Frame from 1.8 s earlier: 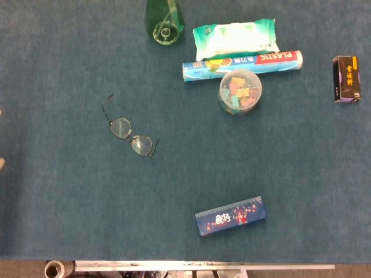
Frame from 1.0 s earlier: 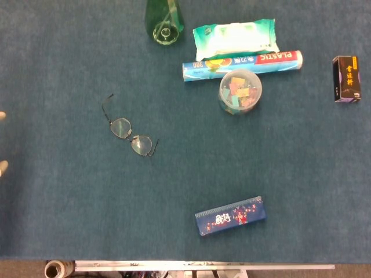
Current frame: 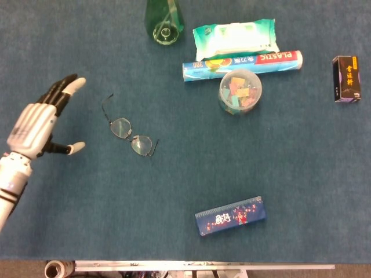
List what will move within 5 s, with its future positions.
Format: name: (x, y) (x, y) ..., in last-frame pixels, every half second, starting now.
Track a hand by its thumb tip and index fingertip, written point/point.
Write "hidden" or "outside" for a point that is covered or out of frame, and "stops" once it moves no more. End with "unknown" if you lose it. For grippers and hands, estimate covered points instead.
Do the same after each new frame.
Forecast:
wire-rimmed eyeglasses: (130, 133) (130, 133) (130, 133) (130, 133) (130, 133) (124, 129) (110, 122) (87, 117) (83, 117) (80, 117) (80, 117)
five-fingered robot hand: (83, 144)/(84, 80) (95, 133)/(97, 70) (106, 123)/(107, 61) (111, 118)/(110, 57) (111, 114)/(108, 53) (102, 109)/(95, 48) (82, 107)/(70, 46) (55, 111)/(36, 50) (42, 115)/(23, 54) (29, 118)/(12, 57) (21, 113)/(10, 52)

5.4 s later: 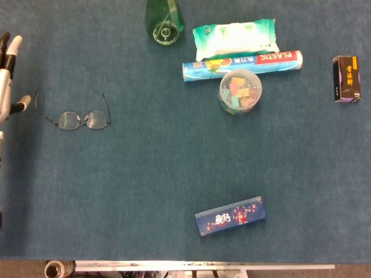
five-fingered robot hand: (28, 97)/(20, 37) (52, 95)/(45, 36) (67, 102)/(64, 44) (77, 107)/(76, 51) (84, 109)/(83, 55) (85, 110)/(83, 55) (78, 106)/(73, 50) (84, 98)/(77, 37) (96, 94)/(90, 28) (115, 101)/(116, 37) (112, 101)/(115, 39)

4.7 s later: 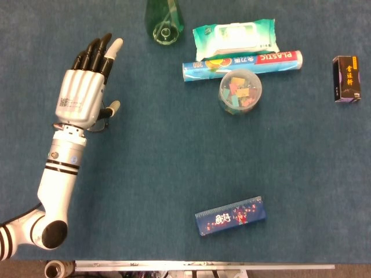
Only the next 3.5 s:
five-fingered robot hand: (118, 103)/(121, 40) (108, 100)/(111, 39) (86, 103)/(82, 43) (79, 109)/(74, 51) (76, 114)/(71, 58) (76, 119)/(72, 64) (72, 116)/(66, 60) (39, 121)/(40, 63)

